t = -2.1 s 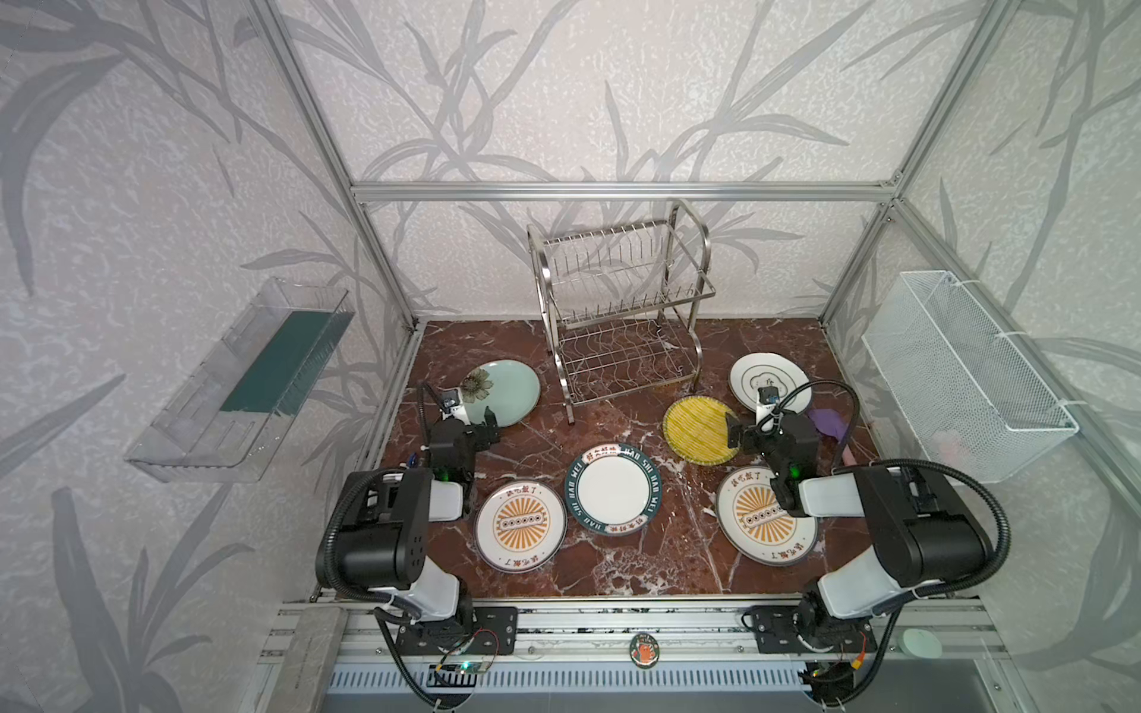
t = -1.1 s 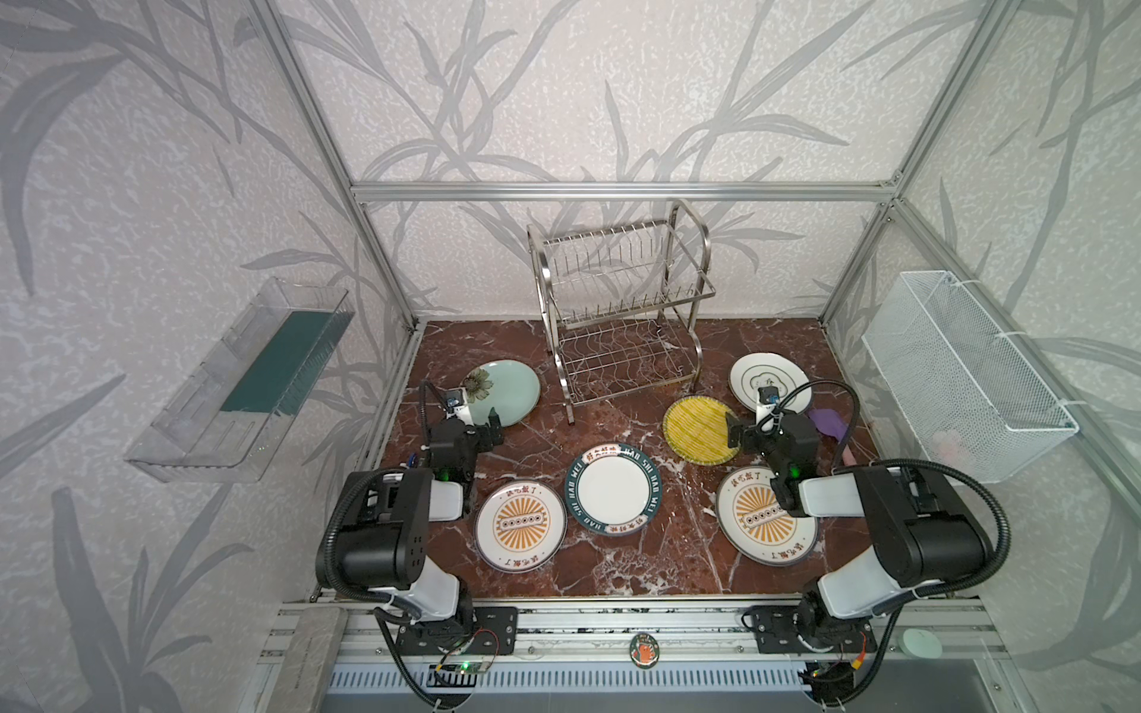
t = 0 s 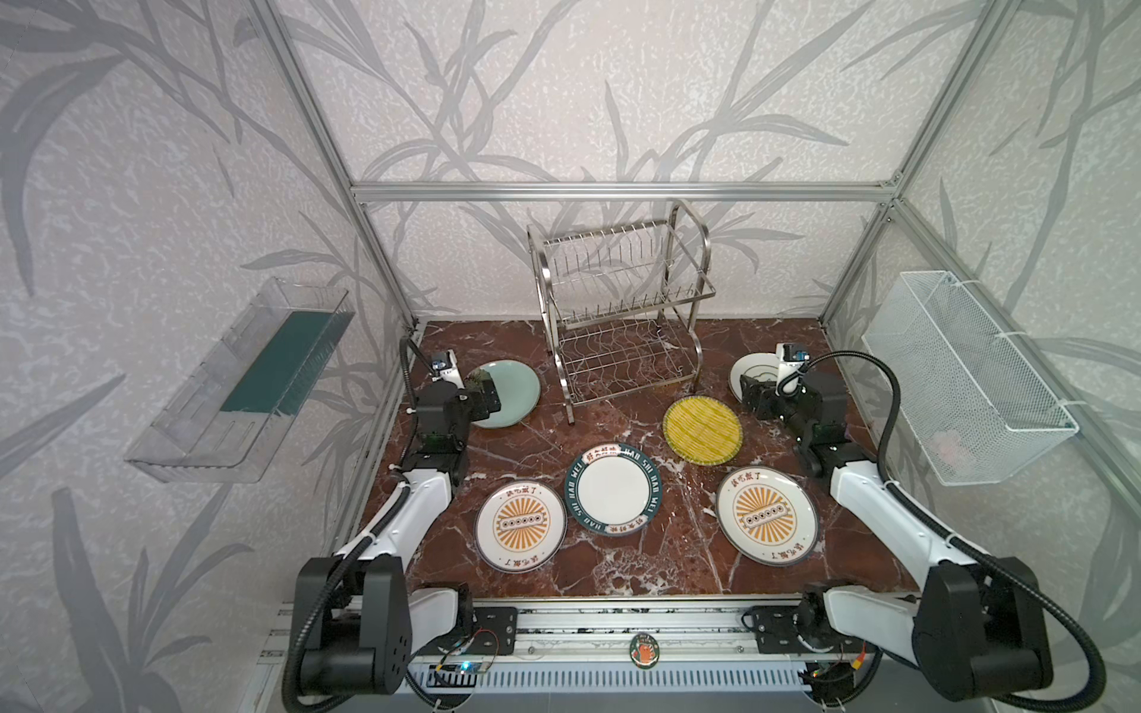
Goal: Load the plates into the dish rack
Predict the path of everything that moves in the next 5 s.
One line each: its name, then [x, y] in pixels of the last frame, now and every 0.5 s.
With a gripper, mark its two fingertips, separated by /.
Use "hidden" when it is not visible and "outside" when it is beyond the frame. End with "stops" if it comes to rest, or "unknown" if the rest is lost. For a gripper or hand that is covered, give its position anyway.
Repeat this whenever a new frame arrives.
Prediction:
yellow woven plate: [702, 430] [702, 430] [702, 430] [702, 430] [702, 430] [702, 430] [701, 430] [704, 429] [710, 425] [695, 417] [656, 416]
robot's left gripper: [444, 384]/[489, 376] [462, 404]/[506, 393] [483, 416]/[525, 408] [484, 412]/[527, 405] [484, 412]/[528, 406] [488, 410]/[531, 405] [496, 406]/[537, 405] [498, 407]/[538, 407] [501, 403]/[539, 401] [526, 401]/[559, 400] [571, 412]/[595, 412]
robot's right gripper: [740, 379]/[780, 377] [725, 415]/[752, 422] [728, 430]/[745, 443] [726, 433]/[741, 445] [729, 435]/[738, 443] [730, 436]/[736, 441] [732, 438]/[736, 442] [734, 433]/[737, 435] [743, 427]/[745, 429] [733, 414]/[735, 415] [686, 412]/[687, 412]

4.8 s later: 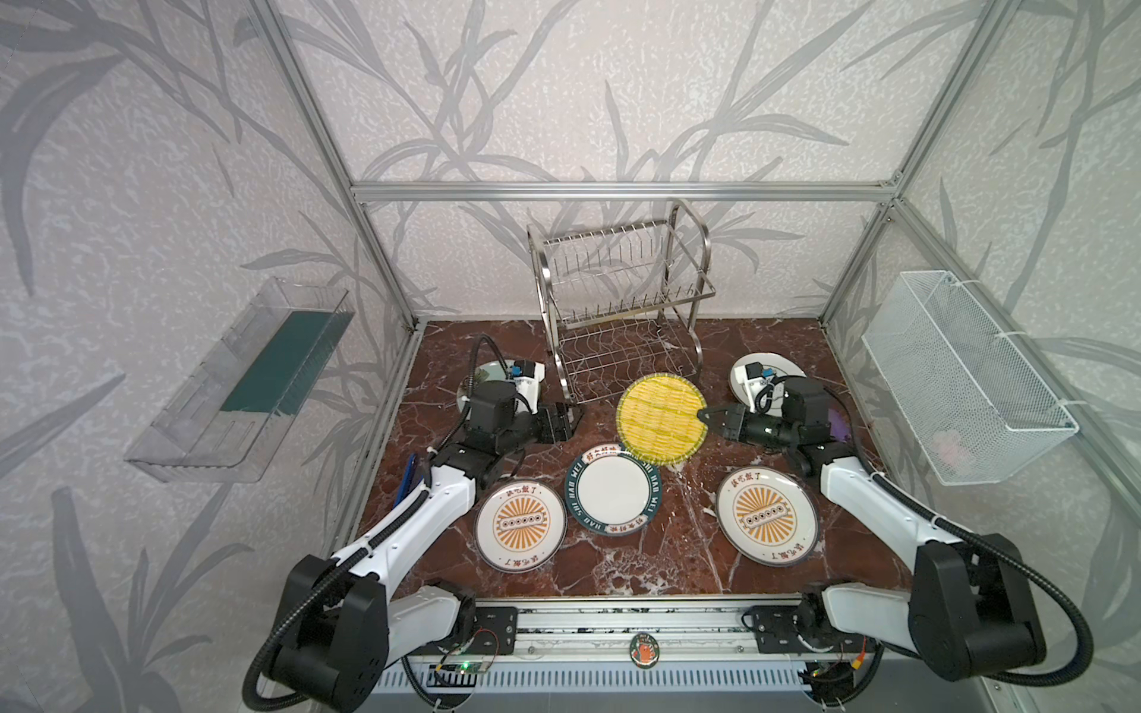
yellow woven plate: [661, 417] [644, 413] [633, 409] [630, 406] [630, 405] [634, 404] [636, 404] [636, 406] [647, 394] [660, 349] [676, 292]
robot's left gripper: [558, 409]/[585, 409] [588, 421]/[607, 422] [594, 419]/[603, 420] [598, 413]/[601, 414] [601, 409]/[602, 409] [606, 408]/[607, 408] [605, 406]/[606, 406] [597, 409]/[610, 410] [573, 412]/[597, 414] [540, 411]/[570, 412] [521, 409]/[553, 410]
robot's right gripper: [698, 414]/[699, 414] [678, 409]/[679, 409] [671, 404]/[672, 404] [665, 403]/[666, 404] [664, 406]/[667, 407] [657, 407]/[661, 408] [656, 405]/[657, 405] [656, 409]/[658, 409] [667, 410]/[668, 410] [675, 371]/[677, 370] [700, 298]/[703, 297]

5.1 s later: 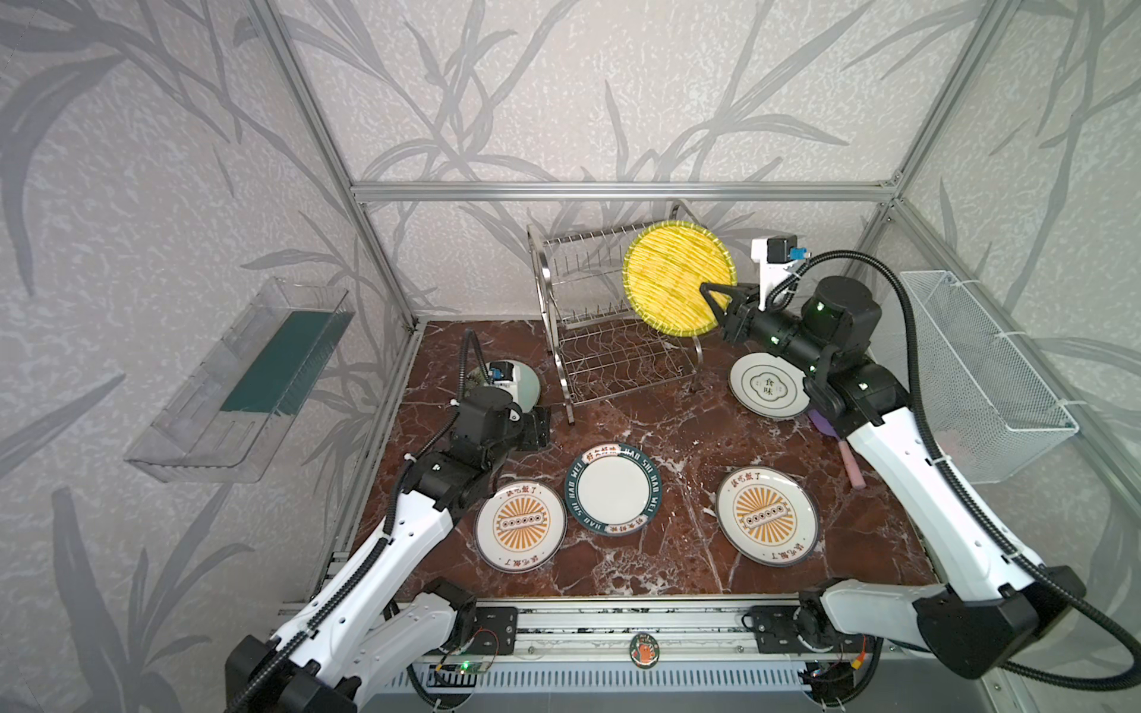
yellow woven plate: [679, 278] [673, 235] [664, 228] [657, 228] [666, 230] [667, 235] [665, 243] [668, 244] [670, 245] [678, 246] [680, 246]
robot's left gripper: [516, 409]/[549, 409] [504, 366]/[541, 371] [528, 373]/[561, 381] [537, 363]/[570, 374] stops
robot's right gripper: [702, 285]/[705, 284] [693, 239]/[697, 238] [681, 233]/[685, 232] [677, 230]/[682, 229] [687, 233]/[691, 232] [688, 239]/[692, 237] [685, 247]/[689, 246] [684, 248]/[689, 248] [684, 249]/[692, 248] [675, 243]/[706, 238] [677, 242]/[717, 234]

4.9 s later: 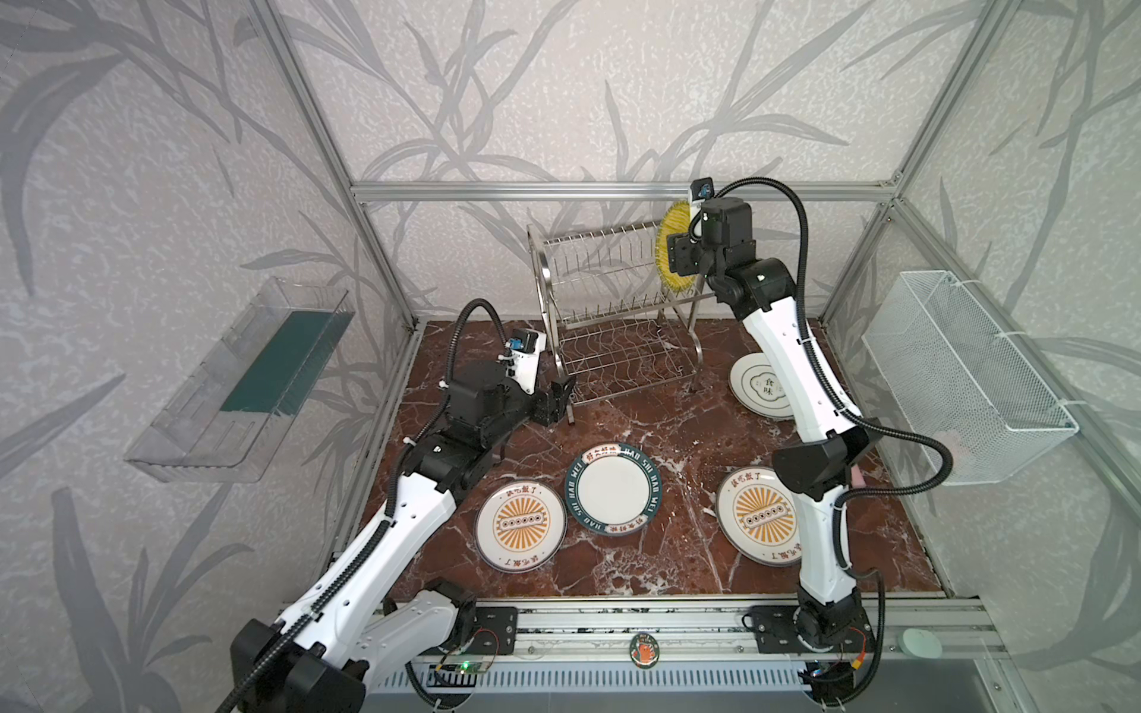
robot's left gripper: [544, 366]/[574, 377] [540, 367]/[571, 378] [546, 375]/[576, 384] [533, 386]/[564, 388] [525, 433]/[554, 428] [535, 452]/[562, 448] [548, 458]/[572, 455] [559, 465]/[582, 462] [565, 465]/[587, 463] [567, 467]/[589, 464] [574, 463]/[595, 461]
robot's right gripper: [674, 240]/[714, 232] [694, 247]/[733, 241] [725, 287]/[759, 285] [708, 375]/[734, 375] [685, 421]/[706, 421] [659, 451]/[676, 451] [655, 464]/[669, 466] [652, 469]/[662, 471] [648, 471]/[657, 473] stops

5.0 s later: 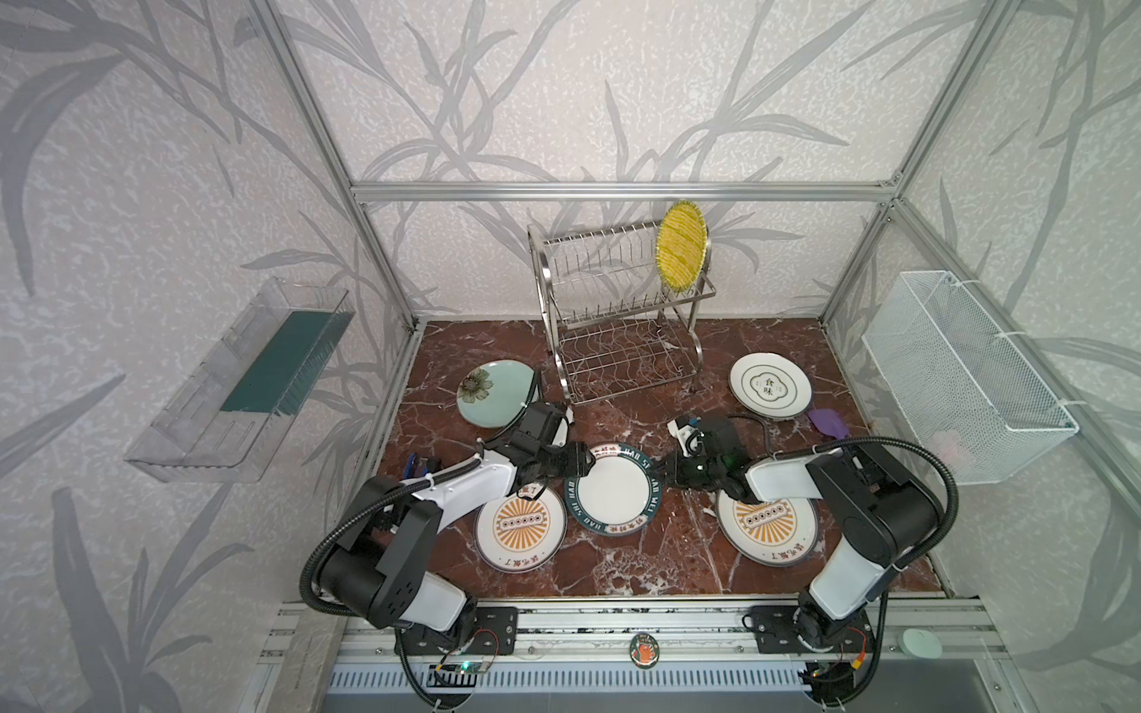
white plate with dark green lettered rim: [613, 488] [628, 472] [654, 447] [651, 444] [647, 433] [643, 438] [640, 438] [637, 431] [635, 424] stops
robot's left gripper: [574, 464]/[595, 461] [574, 458]/[594, 456] [590, 446]/[608, 443] [603, 438]/[616, 435] [606, 437]/[615, 435] [610, 435]/[611, 434] [610, 433]/[610, 433] [605, 430]/[606, 430] [604, 425]/[604, 425] stops
robot's right gripper: [647, 473]/[650, 474] [664, 459]/[665, 460] [693, 437]/[695, 438] [689, 432]/[691, 433] [686, 425]/[687, 426] [680, 429]/[681, 429] [675, 426]/[680, 428] [661, 429]/[667, 432] [651, 428]/[654, 430] [646, 422]/[648, 424] [645, 423]/[647, 424]

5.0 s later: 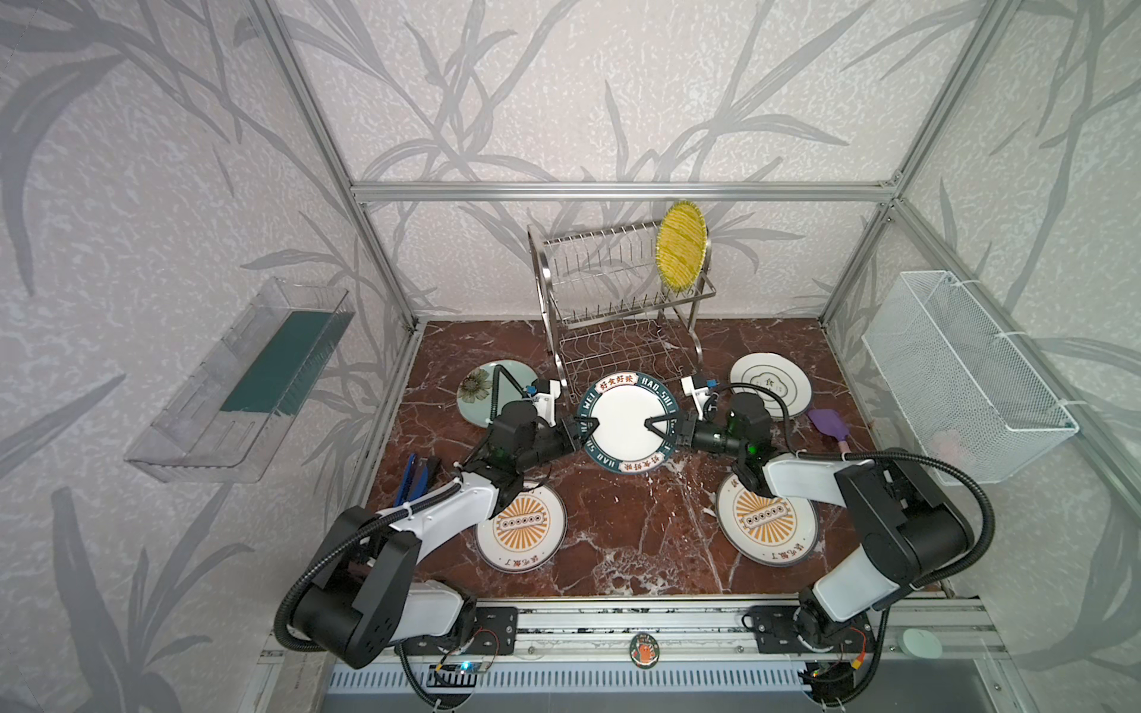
white plate with dark green lettered rim: [629, 422] [642, 415] [654, 408] [670, 379] [688, 339] [709, 282] [719, 232] [690, 217] [671, 217] [656, 221] [649, 232]
robot's left gripper: [596, 424]/[599, 423] [592, 431]/[603, 428] [588, 418]/[600, 417] [584, 379]/[599, 381] [576, 361]/[593, 366] [568, 369]/[584, 377] stops
robot's right gripper: [645, 423]/[647, 424] [646, 425]/[648, 426] [670, 409]/[672, 410] [689, 382]/[691, 382] [709, 340]/[712, 340] [734, 286]/[738, 285] [742, 241]/[747, 240] [711, 218]/[718, 217] [691, 224]/[698, 223] [674, 222]/[680, 222] [668, 232]/[675, 231]

